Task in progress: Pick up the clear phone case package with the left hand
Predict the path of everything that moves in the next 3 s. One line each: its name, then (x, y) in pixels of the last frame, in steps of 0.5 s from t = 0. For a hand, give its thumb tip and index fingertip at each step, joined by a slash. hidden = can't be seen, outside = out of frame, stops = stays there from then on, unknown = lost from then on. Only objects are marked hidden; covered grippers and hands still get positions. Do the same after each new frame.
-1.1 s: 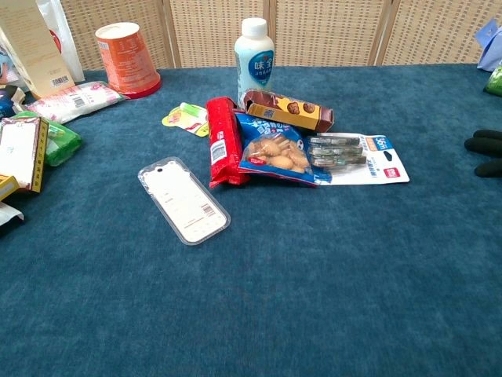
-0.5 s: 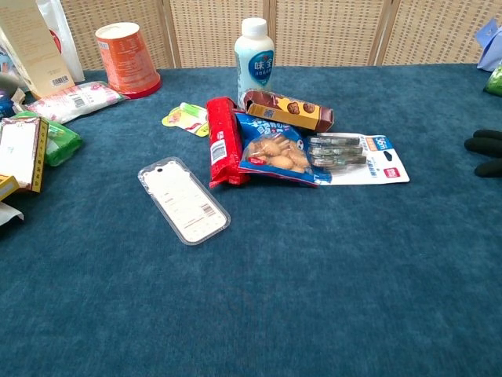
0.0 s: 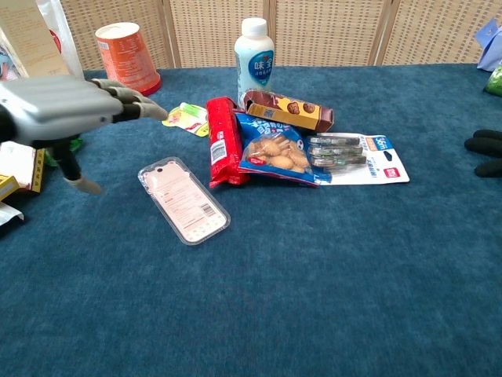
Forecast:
clear phone case package: (184, 200) (184, 200) (184, 200) (184, 200) (179, 197) (166, 152) (152, 72)
left silver robot hand: (99, 191)/(166, 116) (140, 210)/(205, 148) (146, 213)/(212, 154) (146, 213)/(206, 166) (142, 207)/(186, 167) (126, 160)/(164, 119) (107, 85)/(146, 34)

